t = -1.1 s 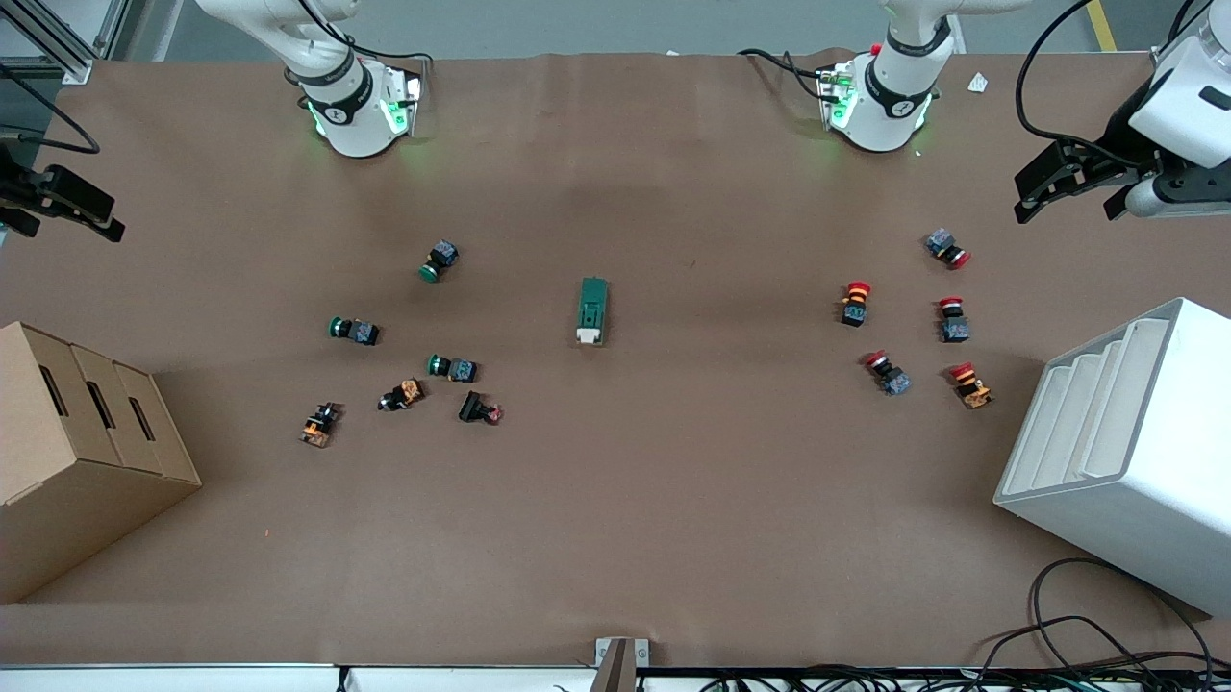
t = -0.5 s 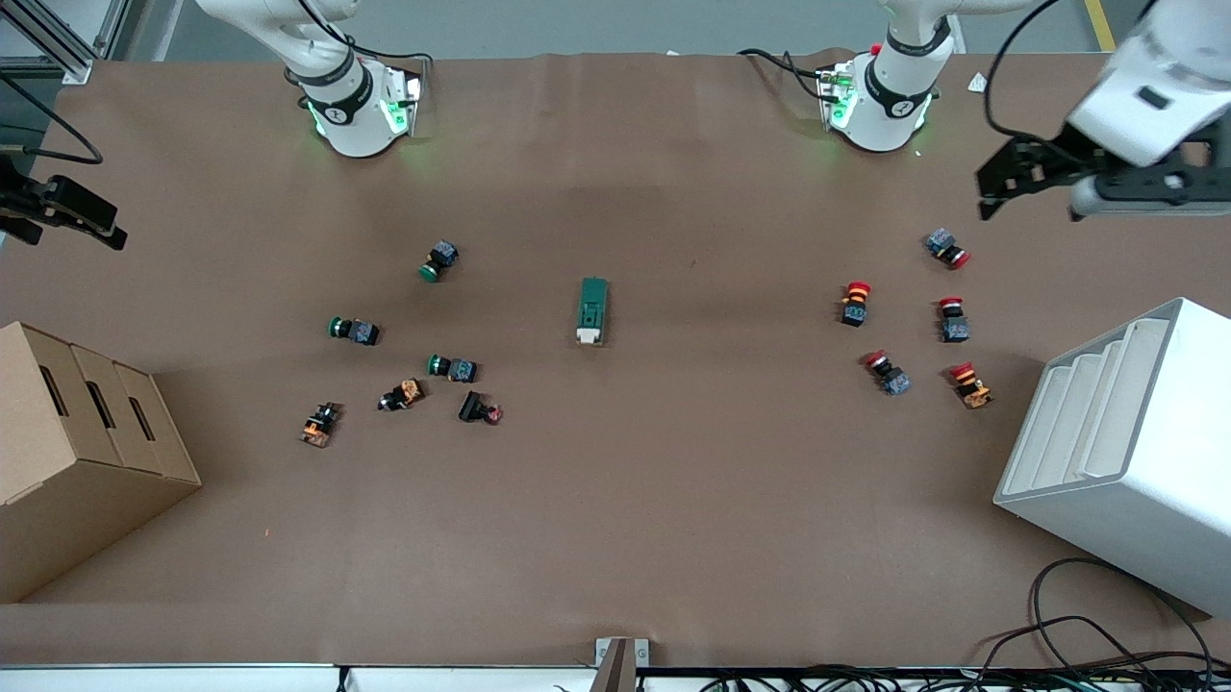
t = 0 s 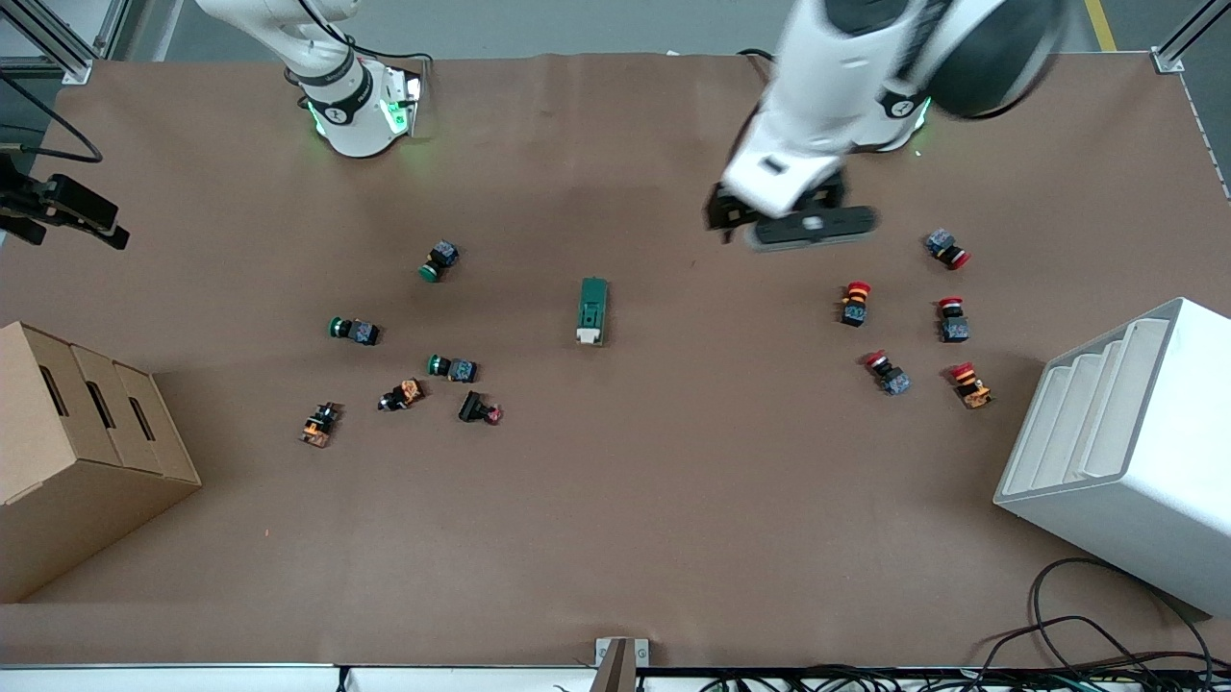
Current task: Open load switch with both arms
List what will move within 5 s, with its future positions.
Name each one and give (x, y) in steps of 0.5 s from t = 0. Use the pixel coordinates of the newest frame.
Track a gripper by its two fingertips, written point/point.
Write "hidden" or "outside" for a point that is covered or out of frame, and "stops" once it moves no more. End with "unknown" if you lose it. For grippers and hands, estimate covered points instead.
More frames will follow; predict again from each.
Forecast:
robot's left gripper: (730, 237)/(801, 229) (607, 263)/(662, 246) (570, 277)/(618, 266) (570, 281)/(618, 282) (580, 295)/(626, 297) stops
robot's right gripper: (35, 239)/(114, 243) (76, 276)/(149, 280) (177, 295)/(237, 323) (397, 321)/(424, 373) (526, 338)/(538, 390) (568, 308)/(581, 356) (564, 286)/(580, 333) (568, 259)/(587, 306) (569, 243)/(589, 288) (554, 250)/(577, 294) (415, 347)/(458, 385)

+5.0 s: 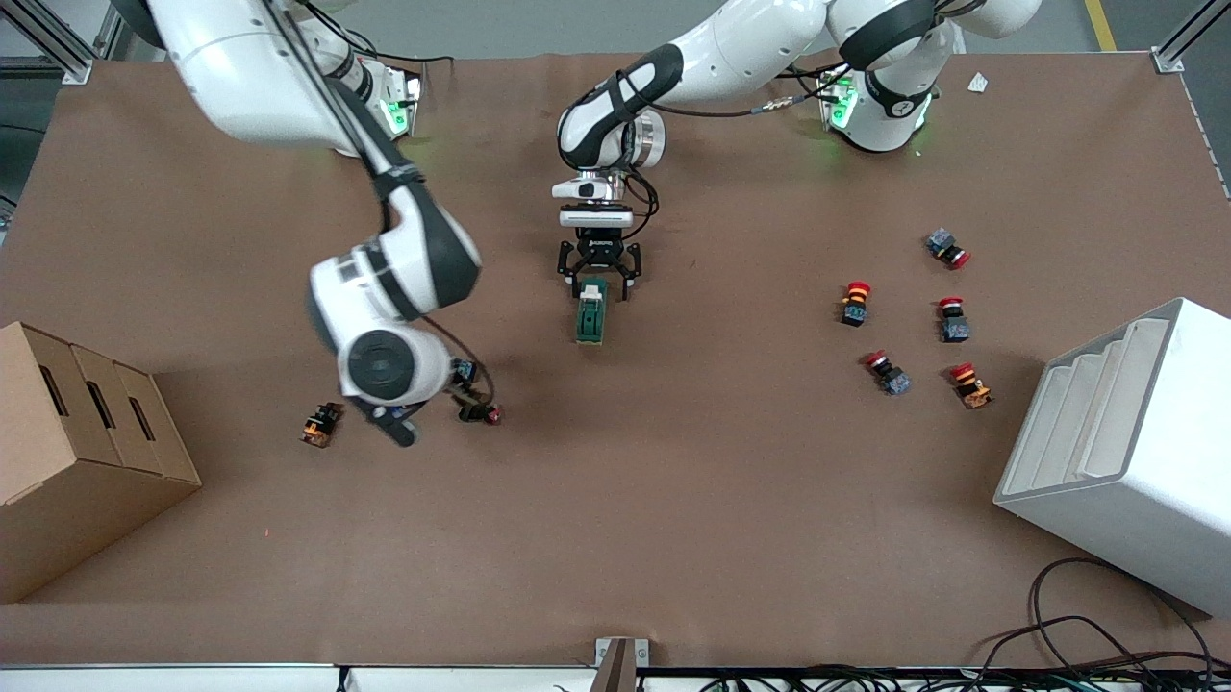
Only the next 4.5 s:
robot's left gripper: (578, 300)/(624, 302) (578, 303)/(624, 304) (575, 305)/(622, 306) (574, 306)/(621, 307) (558, 297)/(607, 290) (581, 301)/(639, 284) (726, 321)/(795, 295) (887, 337)/(962, 311) (1025, 259)/(1103, 251) (1035, 227)/(1116, 222)
robot's right gripper: (415, 347)/(458, 385) (247, 407)/(304, 424) (140, 389)/(207, 397) (75, 342)/(148, 351) (46, 317)/(124, 324) (25, 294)/(107, 301) (29, 288)/(111, 295) (25, 256)/(106, 262) (21, 240)/(103, 245) (16, 222)/(98, 225)

